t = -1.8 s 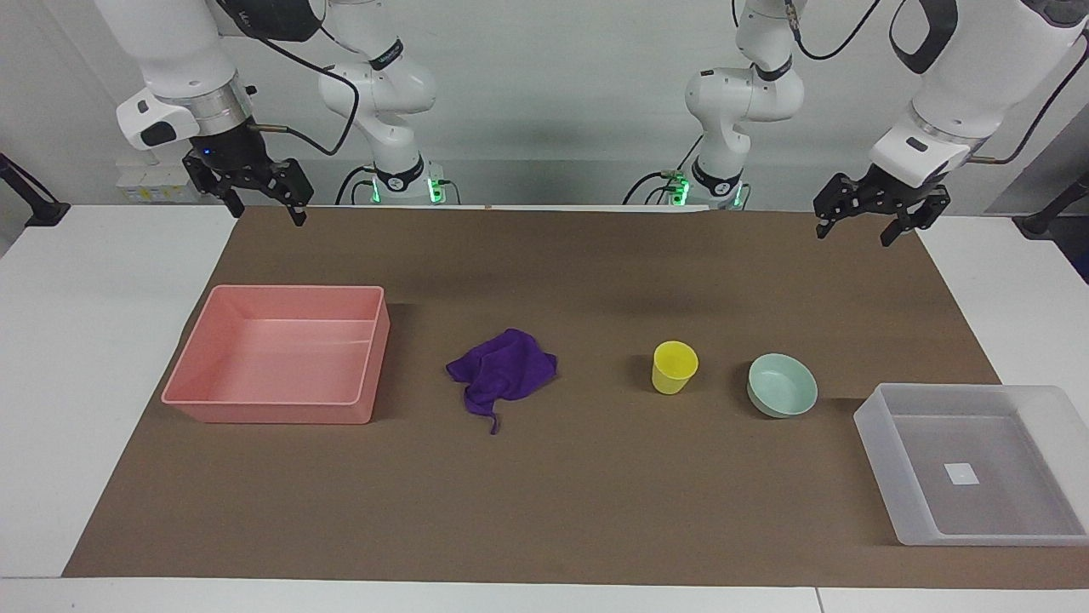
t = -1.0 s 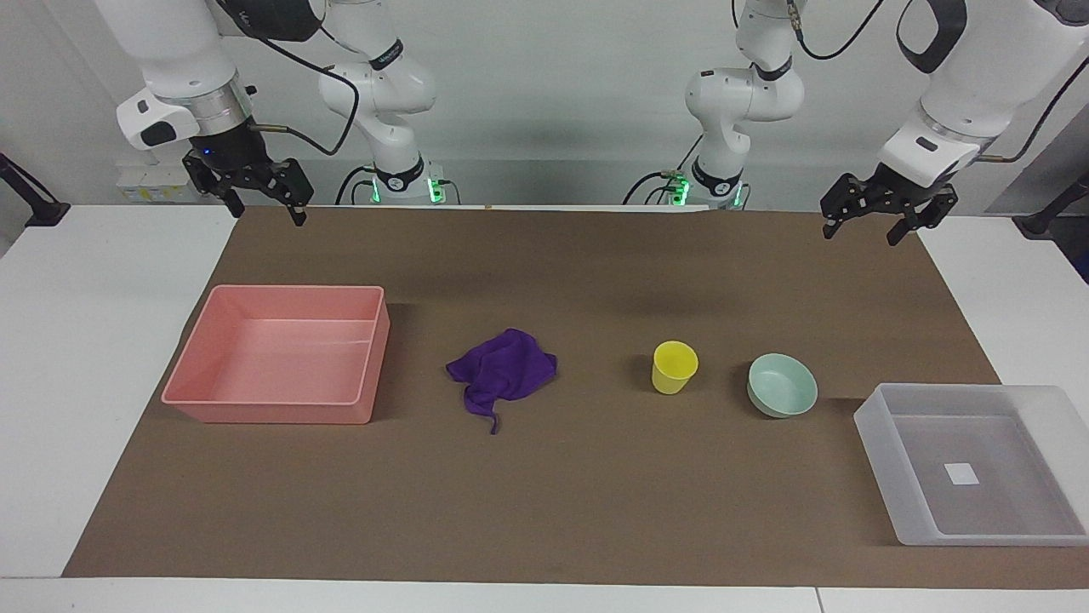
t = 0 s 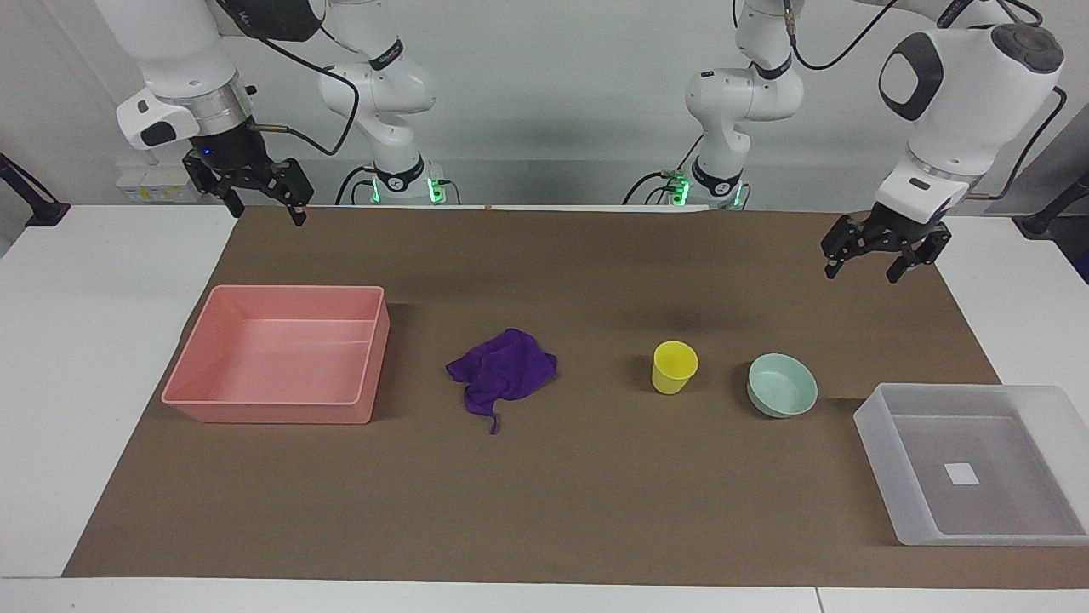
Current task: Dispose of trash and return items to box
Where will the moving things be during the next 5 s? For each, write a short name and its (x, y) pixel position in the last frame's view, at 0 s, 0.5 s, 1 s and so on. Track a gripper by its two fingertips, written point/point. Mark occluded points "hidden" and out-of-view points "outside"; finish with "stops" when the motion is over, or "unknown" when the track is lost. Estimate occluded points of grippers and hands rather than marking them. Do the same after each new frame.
mint green bowl: (783, 387) (783, 387) (783, 387) (783, 387) (797, 390) (860, 402) (951, 437) (982, 457) (961, 472) stops
purple cloth: (502, 370) (502, 370) (502, 370) (502, 370) (502, 370) (502, 370) (502, 370) (502, 370) (498, 363) (440, 333) (338, 298)
robot's left gripper: (819, 294)/(874, 295) (798, 344)/(847, 342) (786, 381)/(831, 377) (791, 397)/(817, 394) (814, 400)/(815, 399) (889, 396)/(890, 396) (979, 423)/(980, 423) (1009, 458)/(1010, 457) (983, 462)/(990, 458) (966, 461)/(1001, 448) (887, 409)/(939, 400)
robot's right gripper: (241, 213)/(299, 221) (241, 213)/(299, 221) (241, 213)/(299, 221) (272, 236)/(331, 240) (356, 277)/(412, 280) (439, 334)/(490, 335) (478, 359)/(524, 358) (485, 367)/(517, 367) (490, 357)/(497, 357) (437, 323)/(443, 324) (318, 282)/(325, 282)

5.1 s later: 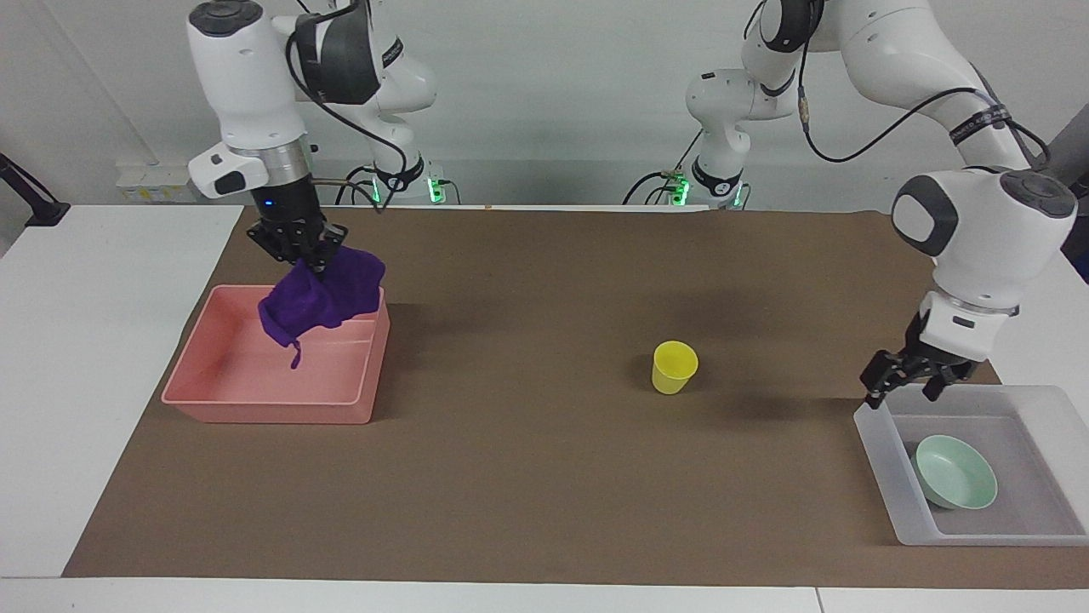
purple cloth: (320, 293) (274, 293) (279, 329) (286, 355) (291, 357) stops
yellow cup: (674, 366) (674, 366) (674, 366) (676, 369) (714, 382) (844, 406) (975, 433) (985, 465) (968, 469) stops
robot's left gripper: (861, 400)/(915, 394) (736, 370)/(789, 374) (683, 363)/(733, 368) (683, 373)/(702, 375) (729, 384)/(730, 384) (868, 401)/(870, 401) (1003, 423)/(1004, 422) (1010, 455)/(1011, 455) (983, 461)/(997, 453) (958, 444)/(1012, 436) (855, 371)/(916, 376)
robot's right gripper: (295, 280)/(302, 281) (228, 291)/(235, 292) (258, 329)/(264, 329) (275, 350)/(280, 351) (266, 348)/(297, 354) (287, 336)/(335, 343) (250, 269)/(305, 277) (213, 200)/(272, 210) (215, 195)/(275, 203) (224, 197)/(284, 205) (224, 197)/(284, 205)

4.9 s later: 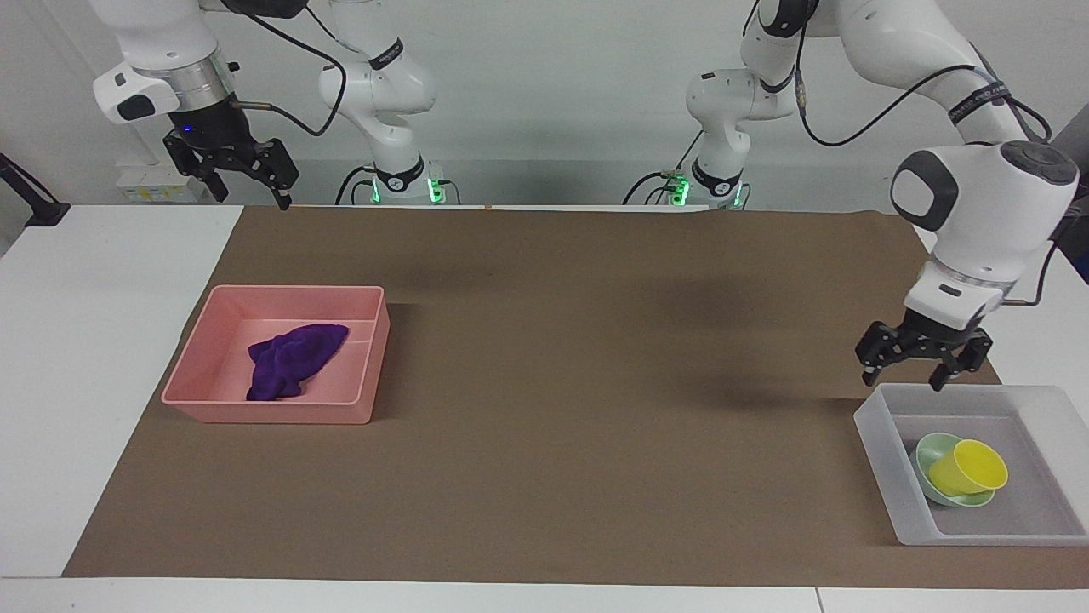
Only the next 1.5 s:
robot's left gripper: (872, 382)/(934, 385) (838, 286)/(900, 294) (845, 250)/(908, 259) (848, 244)/(909, 252)

